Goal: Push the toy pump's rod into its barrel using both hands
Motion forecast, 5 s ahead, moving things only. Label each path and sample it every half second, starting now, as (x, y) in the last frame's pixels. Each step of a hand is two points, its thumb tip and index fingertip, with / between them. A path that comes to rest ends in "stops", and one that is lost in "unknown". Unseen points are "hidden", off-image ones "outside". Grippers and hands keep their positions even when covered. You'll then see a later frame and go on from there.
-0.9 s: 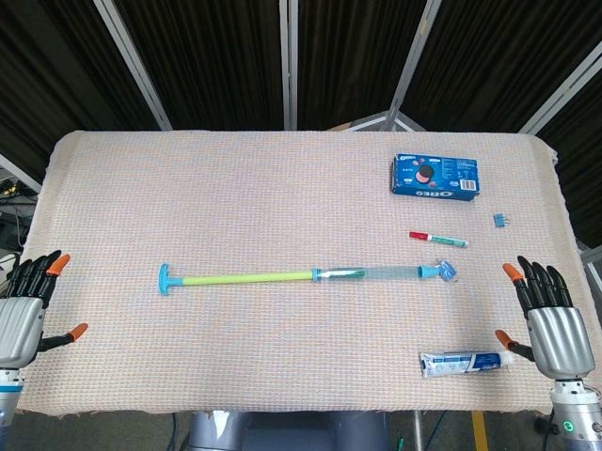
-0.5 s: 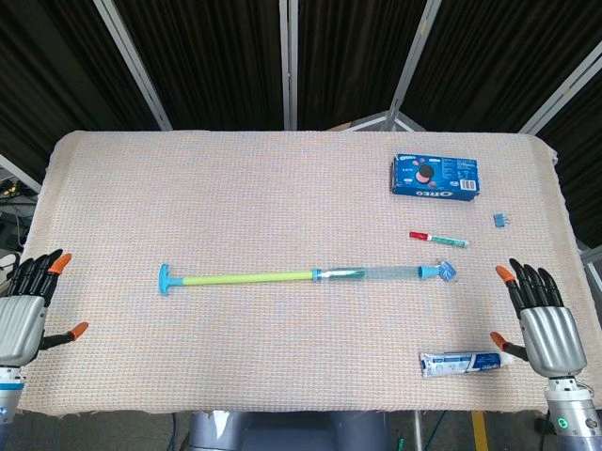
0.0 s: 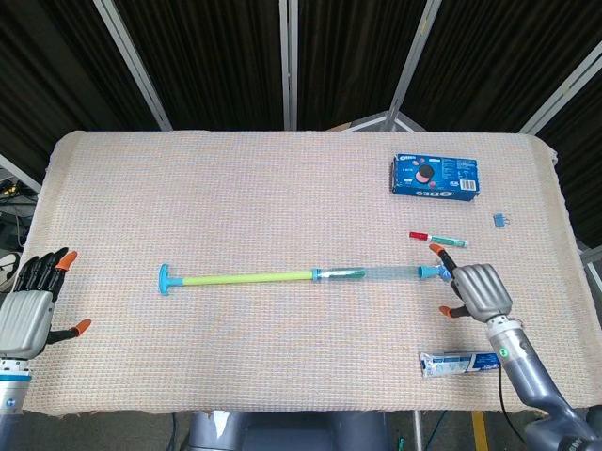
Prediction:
left robot hand: (90, 320)/(76, 253) (91, 320)/(78, 253) (92, 320)/(80, 253) (94, 320)/(82, 253) (111, 314)/(105, 248) (165, 297)/(170, 263) (183, 290)/(188, 269) (178, 290)/(182, 273) (178, 287)/(181, 274) (182, 284)/(186, 272) (203, 281)/(207, 270)
right robot hand: (440, 308)/(431, 245) (415, 293)/(409, 255) (398, 283)/(395, 261) (394, 280)/(392, 265) (393, 281)/(391, 267) (395, 282)/(394, 269) (392, 284)/(390, 270) (392, 284)/(390, 270) (391, 284)/(388, 270) (387, 283)/(383, 270) (371, 283)/(367, 270)

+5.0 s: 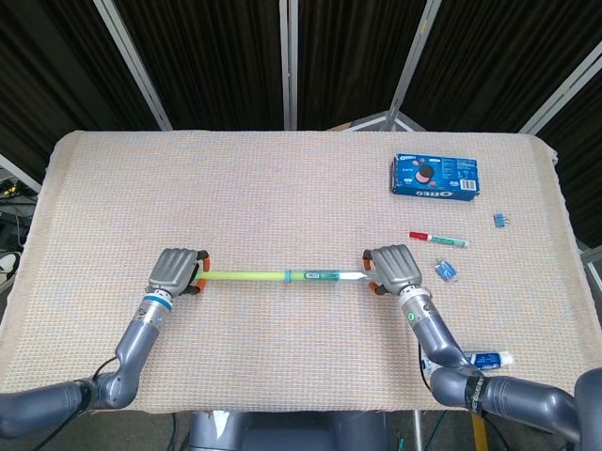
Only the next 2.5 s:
left robot hand: (203, 281)/(207, 270) (224, 280)/(228, 270) (234, 282)/(238, 271) (241, 285)/(244, 273) (215, 280)/(222, 227) (123, 295)/(116, 227)
right robot hand: (371, 283)/(367, 270) (357, 284)/(354, 271) (353, 286)/(349, 272) (352, 285)/(346, 266) (373, 291)/(358, 233) (438, 295)/(436, 228)

